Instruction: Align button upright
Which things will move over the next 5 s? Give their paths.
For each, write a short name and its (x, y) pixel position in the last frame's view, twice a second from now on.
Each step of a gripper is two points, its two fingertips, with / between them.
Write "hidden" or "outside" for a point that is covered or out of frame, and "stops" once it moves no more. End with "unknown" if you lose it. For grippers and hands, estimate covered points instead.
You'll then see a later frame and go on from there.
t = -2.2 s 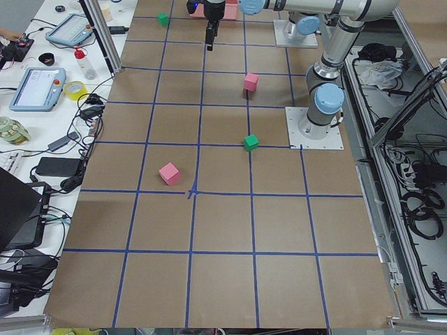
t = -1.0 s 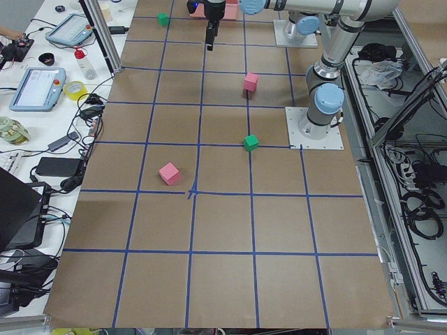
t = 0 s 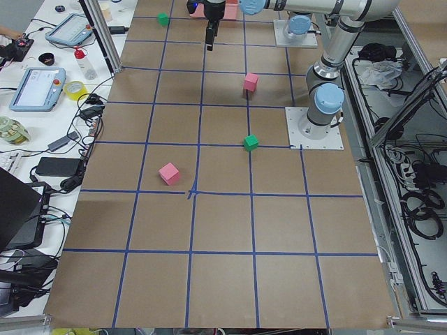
robot's right gripper: outside outside outside outside (213, 3)/outside (216, 5)/outside (219, 8)/outside (220, 8)/(222, 1) (219, 6)/outside stops

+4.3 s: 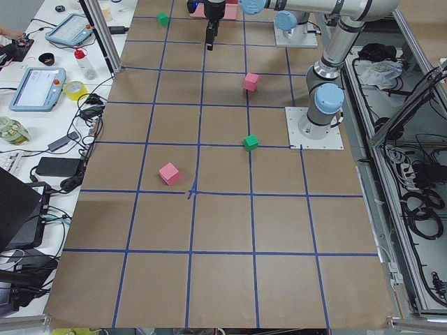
robot's right gripper: (218, 5)/outside (218, 4)/outside (218, 4)/outside (215, 2)/outside (210, 2)/outside (211, 2)/outside (211, 1)/outside (210, 1)/outside (210, 1)/outside (207, 4)/outside (207, 5)/outside

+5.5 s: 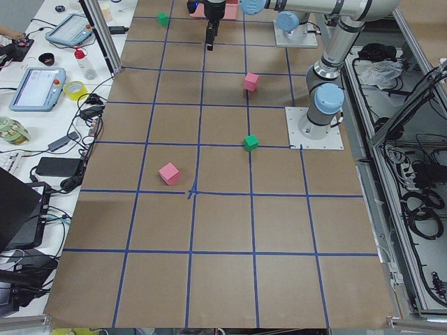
robot's right gripper: (206, 5)/outside (208, 6)/outside (214, 8)/outside (216, 8)/outside (216, 8)/outside (216, 9)/(214, 1) (217, 11)/(214, 4) (216, 8)/(215, 5) outside outside outside

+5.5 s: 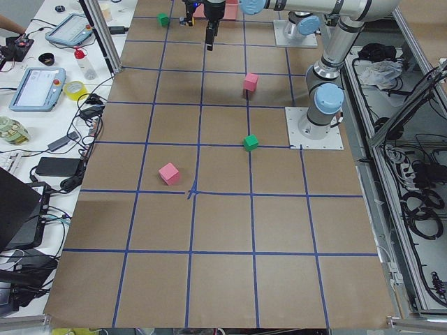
yellow-capped push button: (186, 22) (192, 46) (199, 65) (207, 75) stops
robot's left gripper: (210, 51)/(214, 38) (210, 51)/(214, 38) (210, 52)/(215, 38) (212, 53)/(216, 39) (215, 57)/(218, 43) (213, 60)/(215, 46) (213, 65)/(215, 52) (216, 73)/(218, 61) (214, 80)/(216, 68) (211, 83)/(213, 72) (210, 79)/(212, 72)
robot's right gripper: (193, 27)/(193, 23) (193, 46)/(194, 43) (194, 62)/(195, 61) (196, 65)/(196, 65) (197, 53)/(197, 48) (197, 28)/(198, 19) (203, 12)/(203, 2) (205, 0)/outside outside outside outside

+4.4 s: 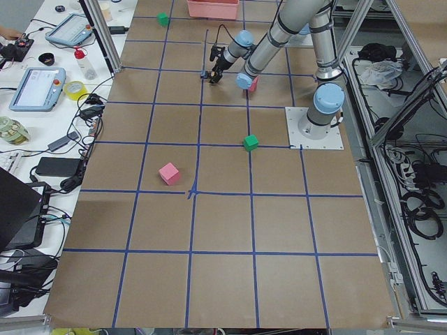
yellow-capped push button: (207, 75) (207, 73) (207, 71) (207, 66) (209, 59) (210, 54) hidden hidden hidden hidden (201, 66)
robot's left gripper: (212, 83)/(214, 72) (210, 80)/(212, 72) (210, 76)/(211, 71) (207, 70)/(208, 65) (214, 59)/(211, 54) (216, 50)/(210, 47) (207, 54)/(201, 51) (206, 60)/(200, 57) (206, 63)/(200, 60) (205, 68)/(192, 59) (201, 67)/(192, 54)

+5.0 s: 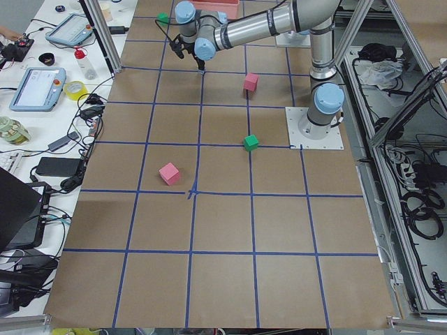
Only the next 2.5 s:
robot's left gripper: (201, 67)/(191, 55) (202, 59)/(200, 46) (200, 47)/(202, 34) (199, 49)/(199, 36) (199, 53)/(199, 39) (198, 55)/(198, 41)

